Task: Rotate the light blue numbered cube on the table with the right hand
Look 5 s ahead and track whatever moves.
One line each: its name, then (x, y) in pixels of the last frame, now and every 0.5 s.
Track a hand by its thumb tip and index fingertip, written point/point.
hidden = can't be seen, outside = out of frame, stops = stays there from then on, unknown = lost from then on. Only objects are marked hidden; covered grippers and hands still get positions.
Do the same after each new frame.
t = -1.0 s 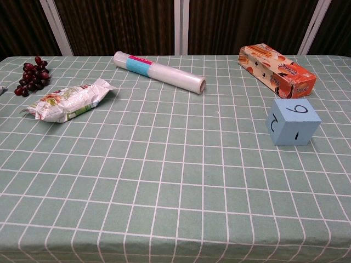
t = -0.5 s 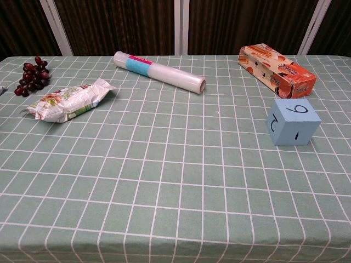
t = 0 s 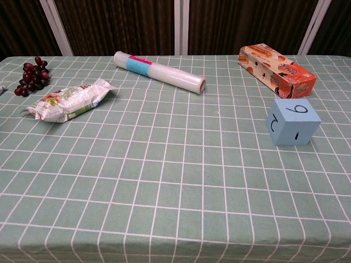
light blue numbered cube: (293, 121) (293, 121) (292, 121) (285, 123) (266, 122) (253, 119) (248, 118) (248, 118) (247, 117) (245, 112) (248, 107)
right robot hand: outside outside outside (346, 146)/(307, 123) (328, 150)/(276, 132) (290, 137)/(243, 122) (270, 125)/(224, 113) (272, 117)/(224, 106) (286, 119)/(240, 113) (274, 112)/(230, 104) (275, 104)/(233, 95)

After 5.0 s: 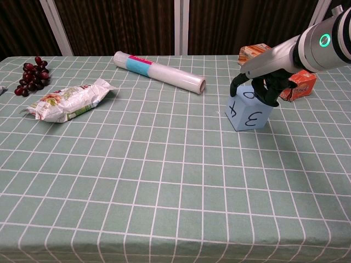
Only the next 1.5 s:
right robot hand: (275, 104)/(233, 95) (280, 94)/(236, 79) (282, 83)/(236, 61) outside

